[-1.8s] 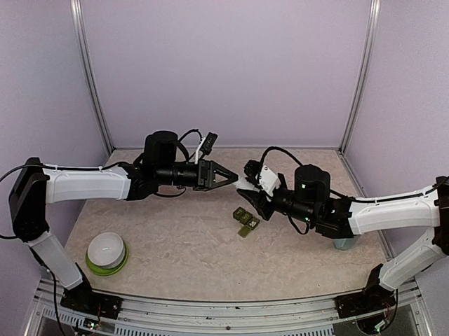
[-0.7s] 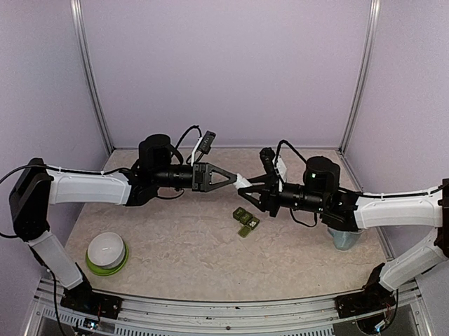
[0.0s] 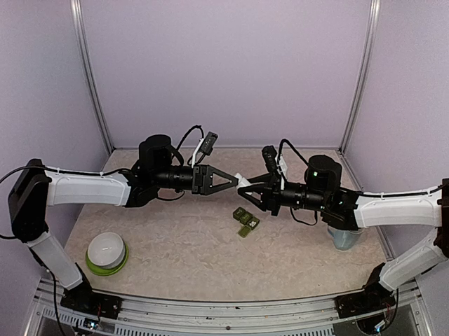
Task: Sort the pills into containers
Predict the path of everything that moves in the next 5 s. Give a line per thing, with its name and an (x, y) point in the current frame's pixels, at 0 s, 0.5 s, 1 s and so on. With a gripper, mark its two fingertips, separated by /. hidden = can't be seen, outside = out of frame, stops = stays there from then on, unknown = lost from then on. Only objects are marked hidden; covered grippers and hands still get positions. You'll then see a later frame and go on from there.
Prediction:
small white pill bottle: (243, 183) (243, 183) (237, 184) (218, 185) (192, 186) (169, 186) (155, 189) (153, 193) stops
robot's left gripper: (236, 181)/(237, 182) (235, 180)/(237, 181) (232, 180)/(233, 181) (208, 183)/(212, 183) (181, 181)/(186, 181) (161, 183)/(167, 182) (148, 186)/(154, 184) (145, 190)/(153, 189) (144, 188)/(162, 186) (177, 172)/(200, 172) (215, 184)/(236, 187)
robot's right gripper: (240, 190)/(244, 184) (240, 189)/(244, 183) (236, 195)/(248, 180) (240, 190)/(255, 175) (245, 186)/(262, 173) (245, 187)/(264, 175) (245, 188)/(263, 176) (244, 189)/(263, 177) (242, 198)/(262, 184) (246, 216)/(266, 202) (253, 224)/(275, 209)

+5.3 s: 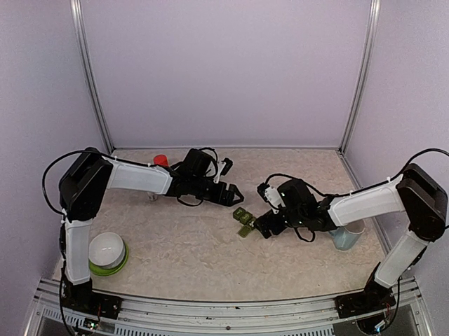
robot's left gripper: (225, 195)/(242, 199) (234, 203)/(247, 206) (231, 208)/(242, 210) (231, 208)/(242, 211) (233, 210)/(244, 213) (234, 211)/(242, 213) stops
robot's right gripper: (254, 225)/(275, 210) (256, 231)/(275, 219) (253, 230)/(272, 218) (251, 232)/(271, 218) (251, 232)/(271, 218) (251, 232)/(271, 218) (248, 235)/(268, 219) (248, 233)/(269, 217) (247, 228)/(268, 213) (244, 220)/(267, 206) (245, 217)/(265, 208)

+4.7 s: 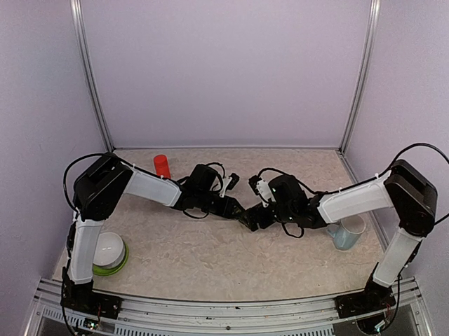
green pill organizer: (244, 218) (245, 218) (245, 218) (245, 218) (245, 219) (245, 219) (243, 218) (238, 217) (233, 215) stops
robot's left gripper: (237, 212)/(244, 214) (237, 212)/(244, 214) (237, 211)/(244, 214) (237, 211)/(244, 214) (237, 211)/(244, 214) (234, 212)/(243, 215) (224, 205)/(240, 209) (200, 199)/(220, 202) (188, 196)/(210, 198) (184, 195)/(205, 197) (181, 195)/(202, 197)
robot's right gripper: (242, 216)/(263, 205) (246, 223)/(265, 214) (248, 219)/(262, 216) (250, 218)/(257, 218) (252, 217)/(255, 217) (249, 218)/(258, 218) (249, 221)/(258, 220) (235, 233)/(244, 230) (223, 230)/(232, 225) (225, 226)/(234, 209) (232, 219)/(238, 195)

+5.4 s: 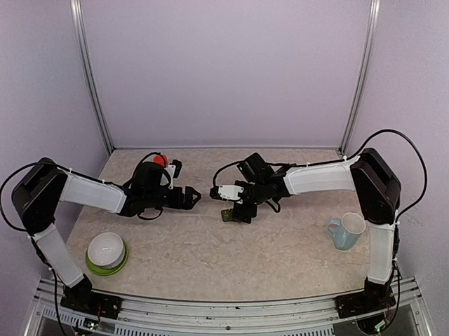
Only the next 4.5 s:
green pill organizer: (233, 215) (233, 215) (236, 212) (241, 204) (243, 195) (245, 188) stops
robot's left gripper: (179, 194)/(200, 196) (178, 193)/(199, 195) (178, 193)/(199, 195) (178, 193)/(199, 196) (178, 193)/(199, 196) (179, 194)/(200, 196) (175, 190)/(196, 192) (154, 174)/(177, 175) (137, 169)/(162, 167) (126, 169)/(151, 165)
robot's right gripper: (230, 220)/(233, 197) (231, 226)/(232, 207) (234, 217)/(235, 207) (242, 207)/(244, 198) (243, 195)/(245, 185) (243, 197)/(247, 176) (247, 175)/(263, 155) (278, 163)/(303, 153) (313, 154)/(341, 152) (341, 155)/(367, 159)

